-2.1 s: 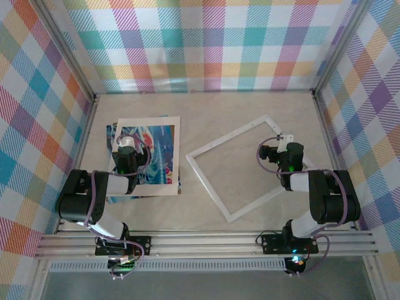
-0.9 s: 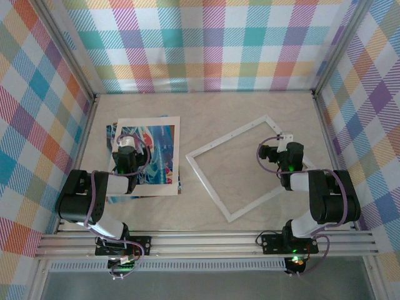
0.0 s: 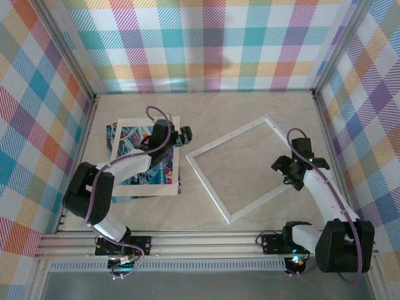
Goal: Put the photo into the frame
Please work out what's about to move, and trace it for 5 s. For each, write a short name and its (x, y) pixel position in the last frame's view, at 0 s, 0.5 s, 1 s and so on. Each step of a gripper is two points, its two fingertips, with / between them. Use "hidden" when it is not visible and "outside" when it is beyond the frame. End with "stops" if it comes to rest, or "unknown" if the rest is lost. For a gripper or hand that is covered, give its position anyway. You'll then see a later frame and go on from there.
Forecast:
white picture frame: (249, 164) (249, 164) (248, 164) (243, 158) (237, 146) stops
robot's left gripper: (166, 135)/(186, 130) (176, 143)/(195, 139) (176, 142)/(195, 138) (168, 140)/(186, 134) (152, 141)/(171, 134) (137, 152)/(157, 143) (120, 163)/(136, 149) (123, 170)/(136, 154) (124, 175)/(137, 158) stops
robot's right gripper: (278, 168)/(293, 180) (275, 181)/(285, 192) (276, 183)/(283, 189) (280, 160)/(284, 162) (271, 134)/(275, 135) (264, 129)/(271, 130) (247, 117)/(258, 119) (185, 152)/(196, 151) (175, 165)/(186, 163) (169, 168)/(179, 166) (168, 169)/(180, 167)

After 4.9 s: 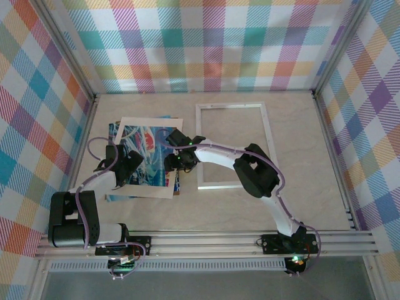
clear plastic sheet: (145, 157) (145, 157) (146, 156) (146, 156) (146, 156) (146, 156) (146, 155) (161, 146) (191, 149) (210, 155) (210, 154)
robot's left gripper: (124, 176)/(137, 159) (124, 175)/(137, 159) (124, 175)/(137, 159) (124, 175)/(137, 159) (124, 174)/(137, 158) (124, 173)/(137, 157) (124, 173)/(137, 157) (121, 155)/(134, 138) (142, 152)/(156, 138) (164, 159)/(179, 148) (163, 159)/(178, 149)
robot's right gripper: (169, 169)/(180, 167) (168, 166)/(180, 165) (171, 162)/(182, 163) (172, 168)/(181, 168) (171, 170)/(179, 171) (164, 165)/(172, 166) (171, 166)/(171, 166) (181, 148)/(181, 148) (222, 153)/(222, 153) (231, 164)/(238, 166) (232, 152)/(244, 153)

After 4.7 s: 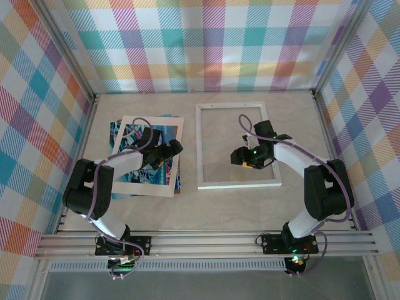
clear plastic sheet: (214, 157) (208, 152) (203, 147) (211, 143) (223, 141) (229, 139) (232, 139) stops
robot's left gripper: (164, 161)/(180, 150) (163, 160)/(178, 151) (163, 159)/(179, 150) (157, 155)/(174, 145) stops
robot's right gripper: (232, 162)/(243, 164) (229, 146)/(240, 147) (225, 147)/(228, 148) (237, 140)/(237, 140) (250, 139)/(250, 139) (256, 133)/(256, 133) (258, 135)/(258, 135) (260, 134)/(260, 134) stops

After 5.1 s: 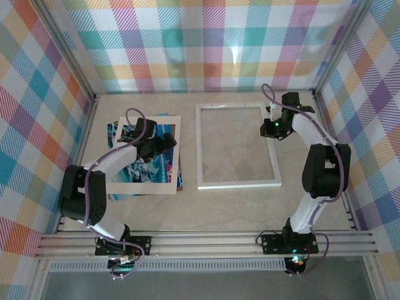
robot's left gripper: (154, 154)/(172, 144) (154, 154)/(172, 144) (155, 154)/(172, 144) (155, 155)/(172, 144) (155, 156)/(173, 145) (155, 155)/(173, 145) (155, 155)/(173, 145) (163, 154)/(180, 144) (173, 155)/(190, 147) (174, 154)/(190, 147) (180, 156)/(195, 150)
robot's right gripper: (262, 134)/(262, 134) (262, 134)/(263, 134) (261, 134)/(261, 134) (257, 132)/(258, 132) (256, 132)/(259, 133) (256, 135)/(268, 139) (267, 137)/(284, 141) (262, 141)/(277, 145) (255, 148)/(268, 153) (260, 142)/(272, 146) (258, 143)/(267, 147)

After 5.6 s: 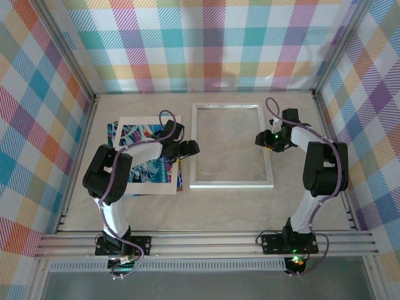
clear plastic sheet: (230, 144) (229, 146) (228, 146) (228, 146) (237, 132) (228, 111) (212, 114) (204, 129) (221, 137) (222, 139) (227, 142)
robot's left gripper: (183, 157)/(197, 152) (182, 158)/(197, 152) (183, 158)/(197, 152) (184, 158)/(198, 152) (189, 157)/(205, 148) (159, 148)/(172, 134) (143, 155)/(154, 139) (139, 152)/(151, 136) (150, 156)/(162, 141) (155, 151)/(168, 137) (158, 151)/(172, 138)
robot's right gripper: (256, 143)/(264, 146) (254, 143)/(260, 146) (254, 144)/(258, 147) (257, 146)/(258, 146) (265, 121)/(265, 121) (243, 91)/(244, 91) (215, 86)/(216, 86) (221, 112)/(221, 112) (241, 124)/(241, 124) (245, 130)/(245, 130) (251, 135)/(251, 135)

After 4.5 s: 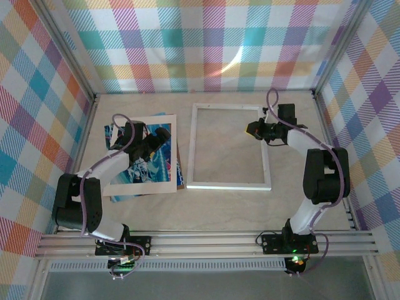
clear plastic sheet: (222, 139) (227, 142) stops
robot's right gripper: (245, 130)/(246, 130) (251, 135)/(251, 135) (252, 138)/(252, 138) (254, 138)/(254, 138) (255, 139)/(255, 139) (256, 137)/(256, 137) (255, 135)/(255, 135) (255, 135)/(255, 135) (256, 133)/(256, 133) stops

